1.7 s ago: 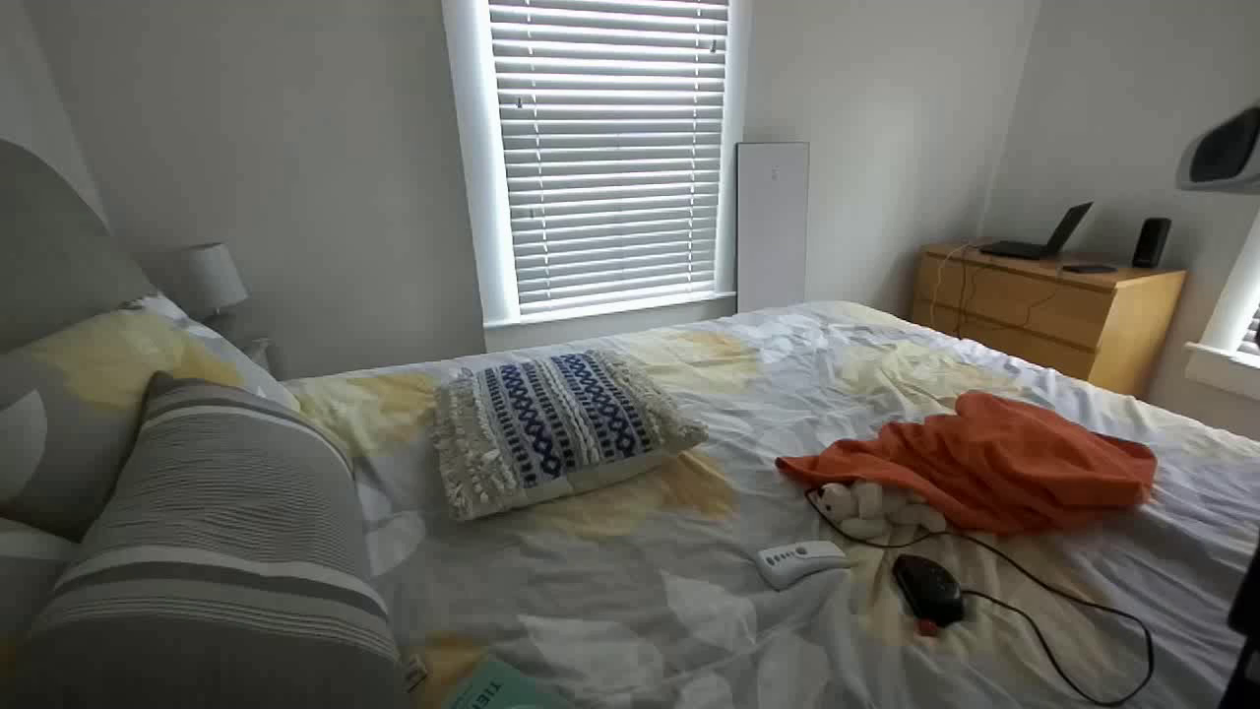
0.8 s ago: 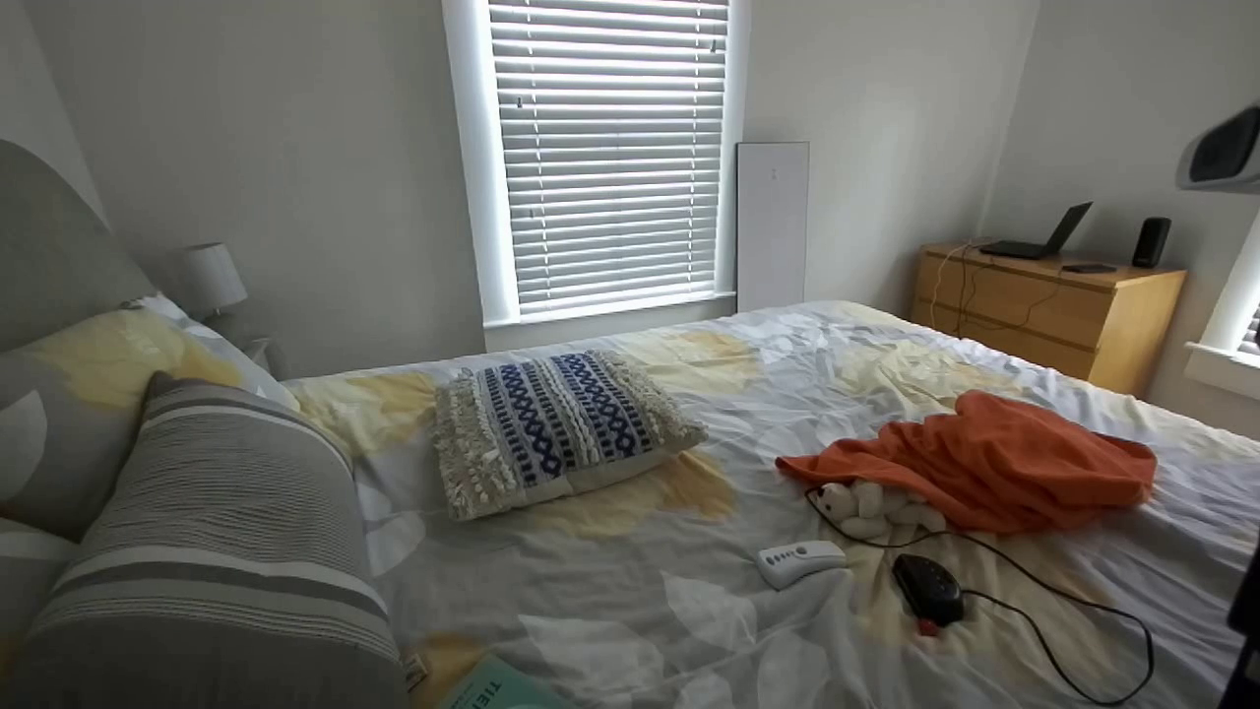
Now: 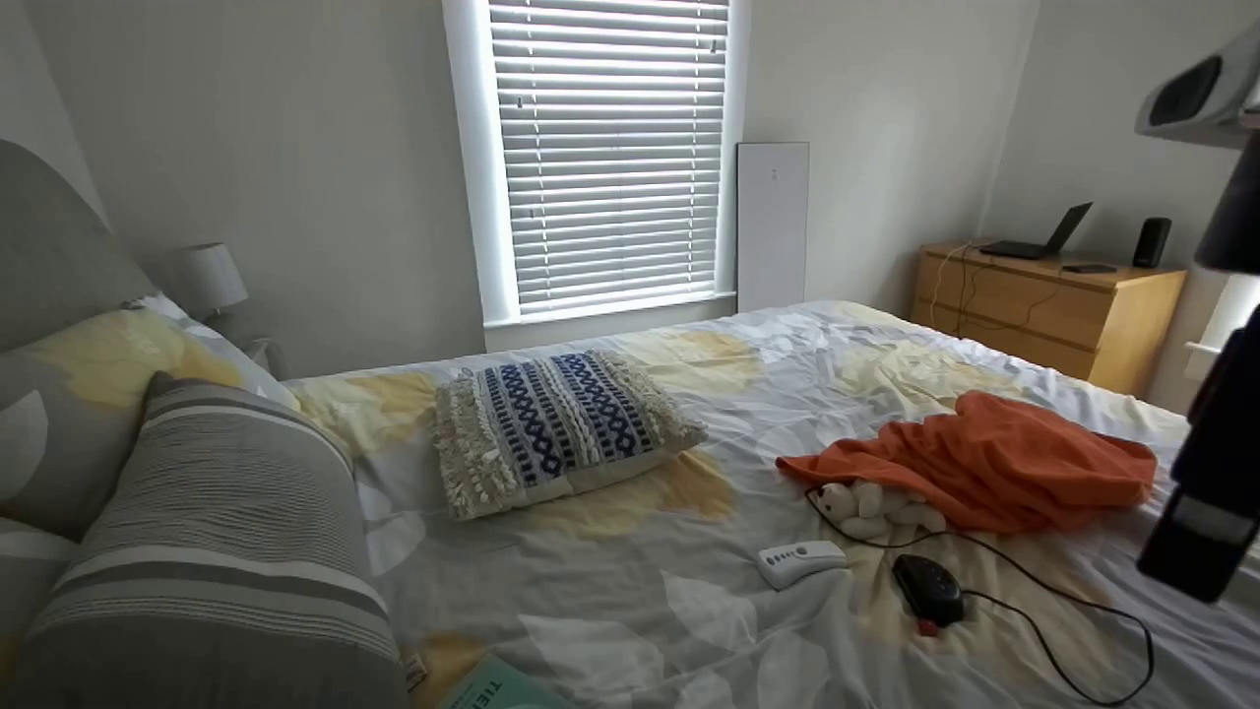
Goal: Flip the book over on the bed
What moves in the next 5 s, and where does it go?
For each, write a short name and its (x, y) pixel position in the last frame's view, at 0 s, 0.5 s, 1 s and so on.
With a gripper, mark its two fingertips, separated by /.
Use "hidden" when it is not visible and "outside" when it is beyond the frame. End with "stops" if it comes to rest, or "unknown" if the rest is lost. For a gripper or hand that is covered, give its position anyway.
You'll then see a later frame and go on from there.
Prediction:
gripper: (1201, 526)/(1176, 589) (954, 419)/(949, 428) (771, 498)/(759, 492) (747, 534)/(730, 525) (747, 530)/(730, 521) (697, 581)/(672, 574) (641, 649)/(599, 655) (610, 687)/(561, 697) (606, 685)/(559, 695) (587, 703)/outside outside

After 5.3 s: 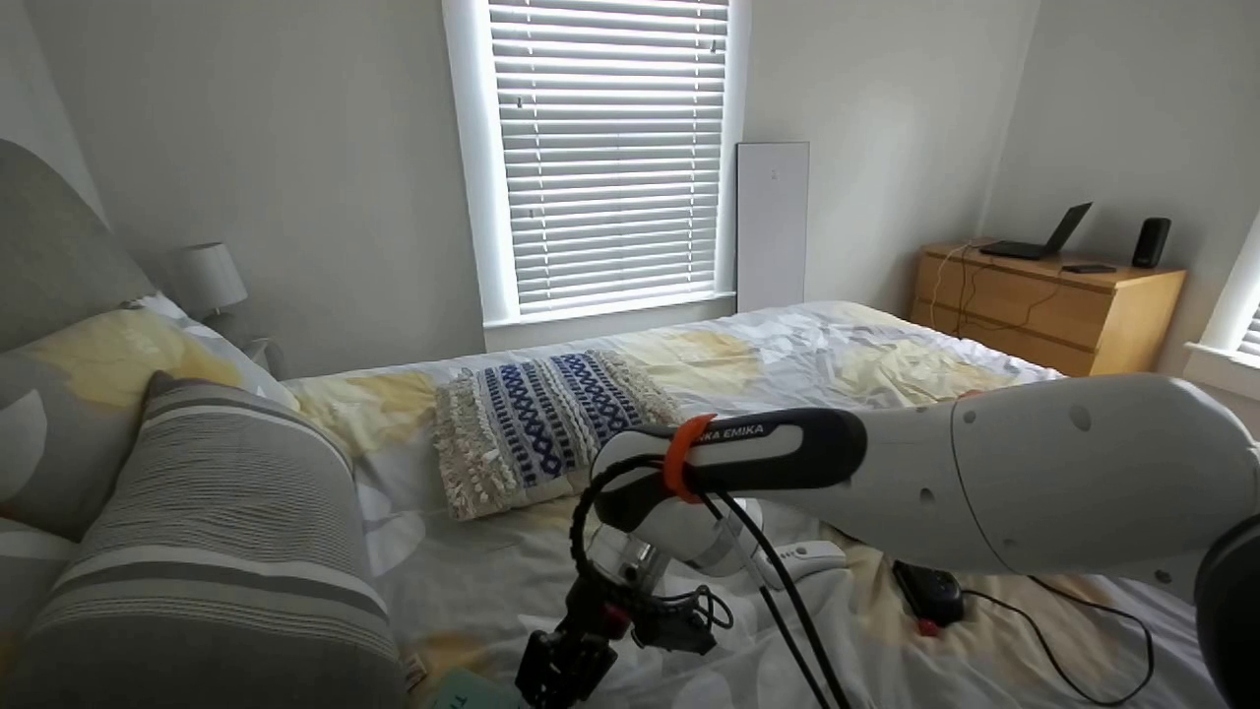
teal book: (484, 707) (483, 707) (504, 692) (568, 596) (621, 520) (623, 526) (636, 533) (661, 539) (689, 541) (679, 538) (654, 533)
gripper: outside (517, 689)/(501, 689) (522, 648)/(506, 648) (581, 523)/(567, 527) (625, 450)/(613, 459) (613, 482)/(604, 495) (615, 477)/(605, 490) (659, 485)/(647, 498) (681, 471)/(665, 481) (683, 473)/(667, 482) (656, 472)/(640, 480)

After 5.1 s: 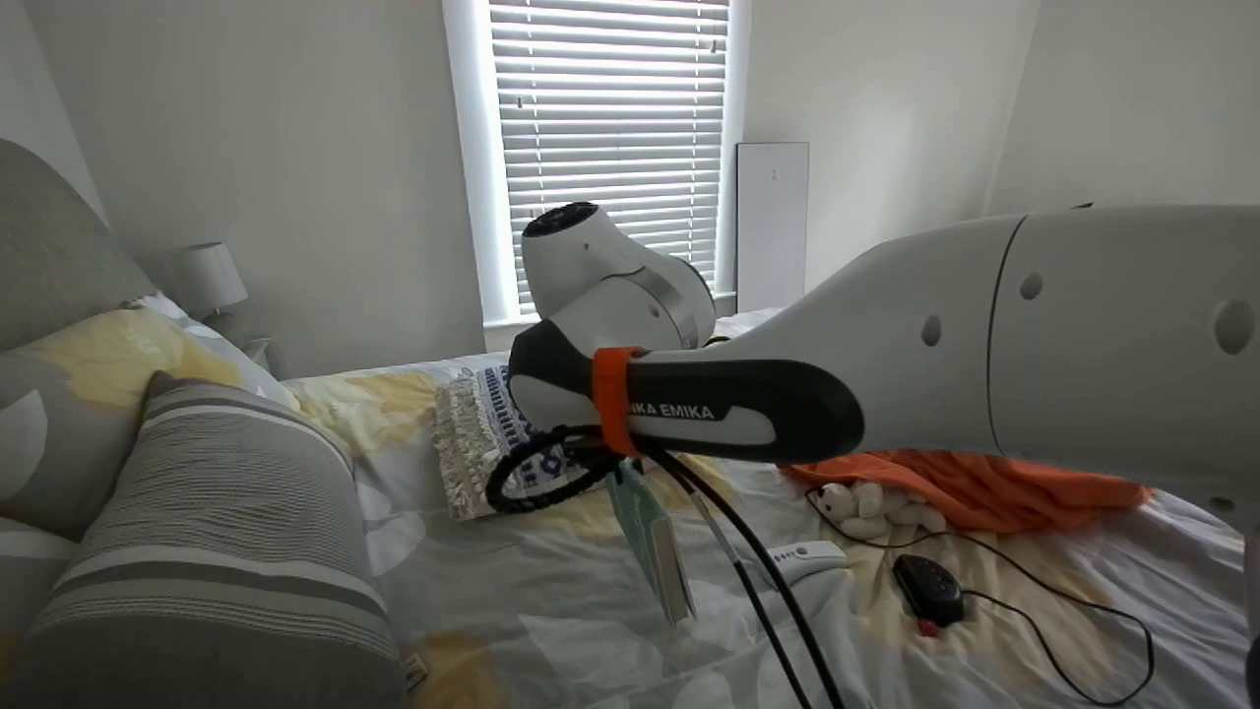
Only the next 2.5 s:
teal book: (648, 532) (631, 580) (614, 601) (565, 614) stops
gripper: (638, 467)/(622, 474) (624, 502)/(607, 509) (596, 508)/(563, 518) (572, 514)/(501, 515) (651, 501)/(580, 515) (628, 481)/(558, 504)

